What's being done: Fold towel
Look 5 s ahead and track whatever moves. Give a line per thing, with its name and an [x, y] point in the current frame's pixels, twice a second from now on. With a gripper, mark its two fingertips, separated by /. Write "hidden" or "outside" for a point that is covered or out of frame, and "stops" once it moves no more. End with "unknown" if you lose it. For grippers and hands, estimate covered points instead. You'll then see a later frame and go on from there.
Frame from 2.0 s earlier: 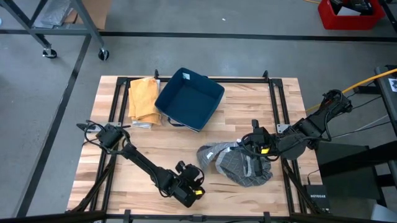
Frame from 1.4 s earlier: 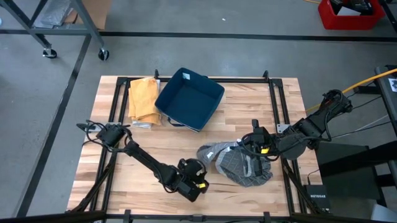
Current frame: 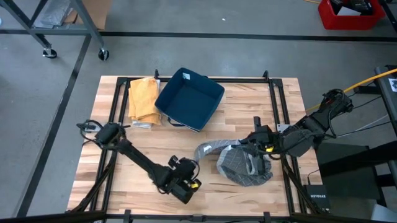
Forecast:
grey checked towel: [237, 162] [229, 152] [232, 132] [233, 118] [233, 113] [232, 111] [232, 103] [235, 90] [233, 100] [230, 117] [225, 134]
robot's left gripper: [195, 167]/[195, 167] [189, 151]/[189, 151] [175, 105]/[175, 105] [177, 103]/[177, 103] [166, 69]/[166, 69] [175, 87]/[175, 87] [167, 58]/[167, 58] [167, 47]/[167, 47] [161, 74]/[161, 74] [135, 73]/[135, 73] [161, 86]/[161, 86]
robot's right gripper: [232, 147]/[232, 147] [244, 130]/[244, 130] [274, 83]/[274, 83] [280, 102]/[280, 102] [318, 56]/[318, 56] [297, 106]/[297, 106] [325, 51]/[325, 51] [325, 44]/[325, 44] [333, 84]/[333, 84] [333, 87]/[333, 87] [305, 106]/[305, 106]

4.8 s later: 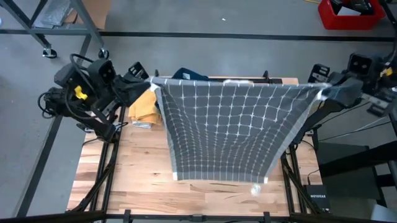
grey checked towel: [228, 126] [224, 135] [222, 147] [220, 158] [218, 164] [219, 174] [221, 183] [221, 179] [221, 173] [221, 170] [220, 169]
robot's left gripper: [150, 83]/[150, 83] [172, 93]/[172, 93] [174, 115]/[174, 115] [175, 157]/[175, 157] [171, 188]/[171, 188] [168, 197]/[168, 197] [169, 217]/[169, 217] [173, 199]/[173, 199] [172, 172]/[172, 172] [177, 160]/[177, 160] [175, 163]/[175, 163]
robot's right gripper: [320, 96]/[320, 96] [288, 101]/[288, 101] [280, 118]/[280, 118] [268, 159]/[268, 159] [279, 184]/[279, 184] [290, 206]/[290, 206] outside [284, 197]/[284, 197] [272, 169]/[272, 169] [271, 149]/[271, 149] [266, 156]/[266, 156]

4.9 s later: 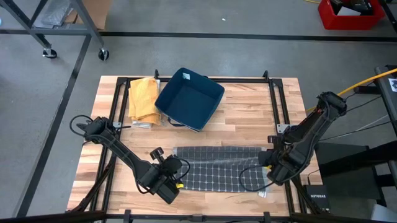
robot's left gripper: [175, 163]/[175, 163] [171, 154]/[174, 157] [178, 167]/[180, 171] [188, 175]/[190, 179] stops
robot's right gripper: [266, 156]/[266, 156] [269, 153]/[269, 151] [265, 162]/[265, 159] [254, 154]/[254, 151] [248, 153]/[248, 150] [245, 154]/[245, 152] [252, 153]/[253, 151] [248, 156]/[249, 153] [253, 159]/[253, 159] [270, 175]/[270, 175] [266, 186]/[266, 184]

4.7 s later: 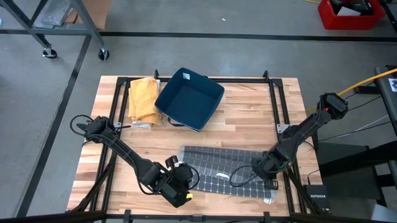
grey checked towel: [226, 172] [226, 172] [226, 172] [226, 172] [226, 172] [226, 172] [229, 171] [226, 170] [217, 169] stops
robot's left gripper: [189, 175]/[191, 180] [189, 175]/[191, 180] [189, 175]/[191, 180] [181, 176]/[184, 180] [173, 184]/[177, 186] [177, 181]/[180, 183] [181, 180]/[185, 182] [186, 174]/[186, 174] [170, 169]/[170, 169] [173, 166]/[173, 166] [196, 164]/[196, 164]
robot's right gripper: [268, 178]/[268, 178] [270, 189]/[270, 188] [273, 193]/[273, 191] [255, 184]/[255, 183] [239, 177]/[239, 176] [238, 175]/[239, 174] [238, 178]/[239, 177] [238, 179]/[238, 178] [237, 179]/[238, 178] [234, 176]/[234, 175] [227, 176]/[227, 175]

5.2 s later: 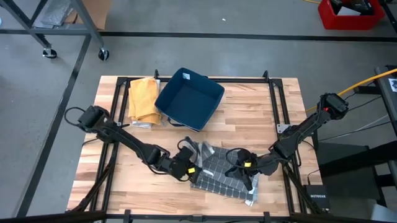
grey checked towel: [221, 171] [226, 175] stops
robot's left gripper: [201, 169]/[201, 169] [211, 183]/[211, 183] [212, 191]/[212, 191] [214, 189]/[217, 192] [225, 179]/[227, 183] [215, 167]/[217, 172] [198, 177]/[201, 182] [195, 179]/[198, 185] [189, 179]/[193, 183] [194, 184]/[199, 187] [196, 186]/[197, 187]
robot's right gripper: [225, 176]/[225, 174] [225, 175]/[225, 174] [225, 175]/[225, 174] [226, 179]/[226, 177] [232, 174]/[232, 173] [225, 166]/[226, 165] [215, 160]/[216, 160] [221, 156]/[222, 156] [217, 158]/[218, 157] [225, 173]/[225, 172] [226, 175]/[226, 174]

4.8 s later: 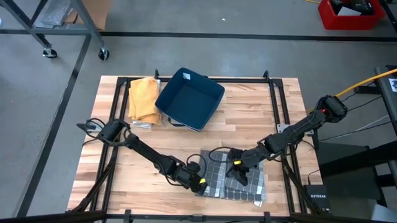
grey checked towel: [231, 177] [220, 172] [210, 167] [206, 167] [206, 169] [206, 170] [207, 171] [208, 172] [205, 174] [205, 174] [208, 169]
robot's left gripper: [196, 187]/[201, 189] [185, 178]/[185, 178] [172, 156]/[172, 156] [185, 164]/[185, 164] [181, 170]/[181, 170] [179, 176]/[179, 176] [184, 178]/[184, 178] [189, 177]/[189, 177] [179, 185]/[180, 188] [174, 185]/[176, 189] [161, 187]/[163, 191]
robot's right gripper: [226, 176]/[226, 175] [226, 175]/[226, 173] [225, 172]/[225, 171] [223, 170]/[223, 168] [219, 161]/[219, 160] [218, 163]/[218, 162] [214, 168]/[215, 167] [209, 169]/[209, 168] [210, 176]/[210, 175] [223, 181]/[224, 180] [234, 172]/[234, 171]

